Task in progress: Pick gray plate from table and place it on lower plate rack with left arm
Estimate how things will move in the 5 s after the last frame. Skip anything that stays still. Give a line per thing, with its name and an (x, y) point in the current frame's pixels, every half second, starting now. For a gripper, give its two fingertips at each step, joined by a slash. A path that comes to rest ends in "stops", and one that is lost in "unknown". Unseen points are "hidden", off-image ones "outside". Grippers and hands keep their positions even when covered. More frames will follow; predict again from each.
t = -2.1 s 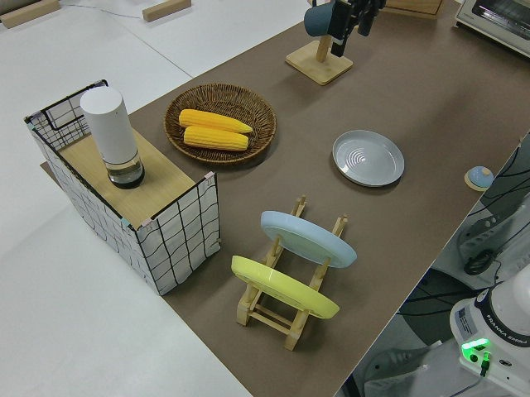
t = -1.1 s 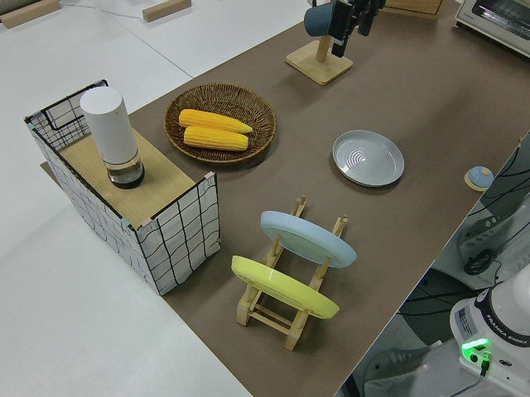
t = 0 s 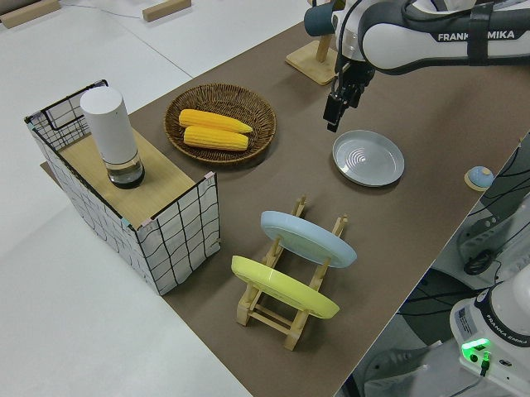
gray plate: (369, 158) (369, 158) (369, 158) (367, 155) (365, 152) (365, 152) (365, 144) (366, 126) (368, 107) (369, 92) (364, 94)
black robot gripper: (332, 130)/(353, 106) (336, 154)/(354, 130) (341, 178)/(356, 154) (345, 178)/(355, 163) (350, 175)/(353, 170) (351, 175)/(353, 170) (352, 166)/(355, 161) (355, 143)/(357, 139) (358, 121)/(359, 116) (359, 103)/(361, 99) (355, 102)/(356, 98)

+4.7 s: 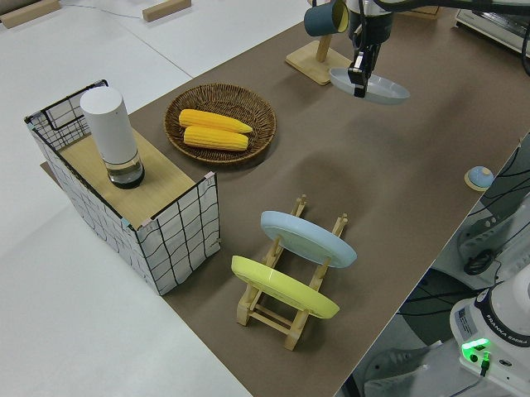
gray plate: (369, 86) (359, 102) (349, 117) (342, 134) (336, 151) (333, 165) (332, 178) (330, 191) (329, 196) (327, 199) (326, 203)
black robot gripper: (359, 96)/(361, 92) (351, 108)/(352, 104) (342, 119)/(344, 115) (336, 129)/(338, 125) (332, 138)/(333, 134) (331, 149)/(333, 145) (332, 161)/(334, 157) (333, 173)/(334, 170) (332, 176)/(333, 175) (331, 176)/(331, 179) (330, 177)/(329, 183)

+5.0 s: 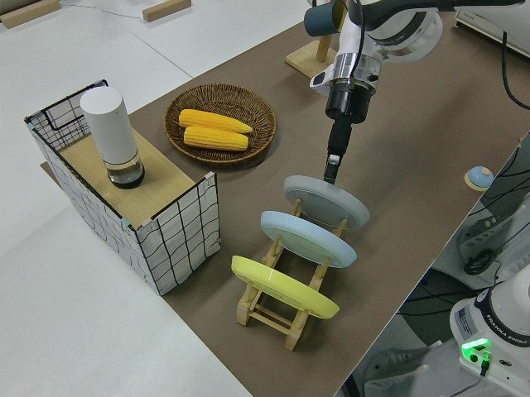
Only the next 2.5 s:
black robot gripper: (330, 177)/(329, 183) (332, 144)/(340, 148) (333, 112)/(351, 113) (333, 85)/(355, 79) (332, 57)/(359, 45) (332, 36)/(362, 18)

